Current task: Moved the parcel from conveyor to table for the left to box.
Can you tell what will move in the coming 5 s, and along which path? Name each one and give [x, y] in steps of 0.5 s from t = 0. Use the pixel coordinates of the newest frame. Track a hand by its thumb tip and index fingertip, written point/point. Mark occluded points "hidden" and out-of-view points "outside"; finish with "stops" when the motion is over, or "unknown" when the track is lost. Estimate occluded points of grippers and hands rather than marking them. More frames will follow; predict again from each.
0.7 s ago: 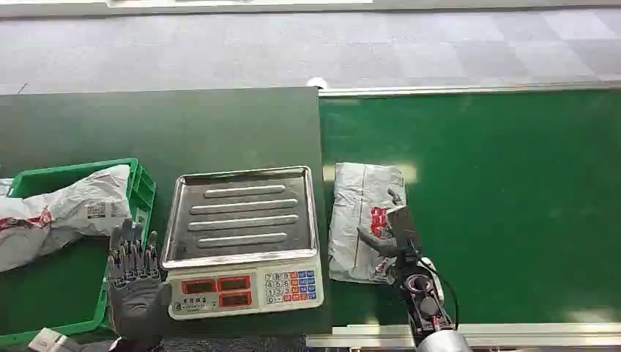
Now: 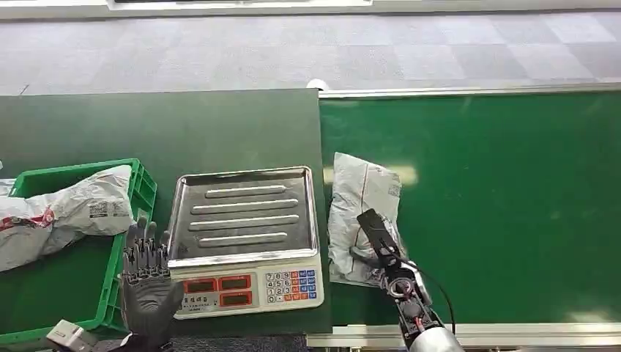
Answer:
grey plastic parcel with red print: [366, 220] [417, 208] [457, 190] [379, 161] [265, 174] [261, 202] [263, 207] stops
left robot hand: [180, 283]/[166, 231] [180, 282]/[166, 231] [182, 279]/[168, 228] [188, 257]/[172, 203] [192, 236]/[171, 183] [192, 236]/[170, 184] [202, 237]/[176, 182] [227, 233]/[192, 172] [249, 230]/[210, 164] [260, 226]/[234, 165] [272, 223]/[258, 167]
right robot hand: [363, 238]/[384, 218] [416, 227]/[439, 215] [458, 209]/[481, 203] [388, 171]/[404, 158] [274, 167]/[283, 137] [264, 190]/[280, 139] [297, 207]/[333, 151] [357, 225]/[420, 178] [403, 238]/[487, 197] [395, 231]/[477, 187] [386, 225]/[467, 177]

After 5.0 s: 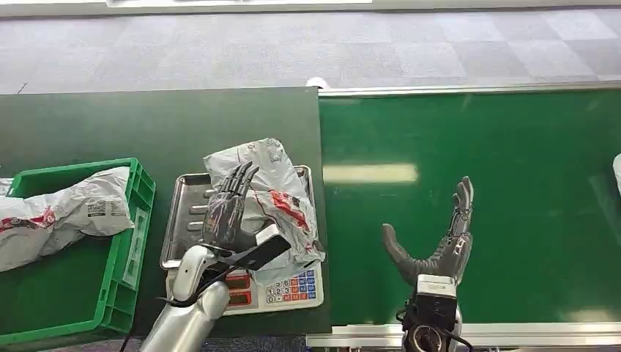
grey plastic parcel with red print: [263, 207] [263, 205] [263, 204] [259, 203] [226, 203] [86, 197] [23, 221] [29, 222] [42, 221] stops
white plastic parcel with red line: [620, 199] [620, 207] [620, 214] [620, 217] [619, 218] [616, 219] [610, 221] [605, 221] [599, 221] [593, 221] [590, 221]
left robot hand: [272, 223]/[258, 167] [274, 216]/[262, 182] [275, 210]/[266, 194] [271, 208]/[263, 195] [234, 208]/[220, 197] [80, 209]/[56, 197] [17, 214]/[3, 205] [22, 209]/[1, 202] [34, 205]/[1, 197] [41, 204]/[0, 194] outside
right robot hand: [386, 225]/[467, 177] [381, 225]/[459, 175] [378, 224]/[453, 174] [381, 224]/[455, 175] [383, 227]/[458, 180] [388, 231]/[464, 188] [391, 242]/[465, 200] [393, 243]/[468, 202] [396, 241]/[472, 200] [400, 239]/[477, 201] [403, 239]/[480, 204]

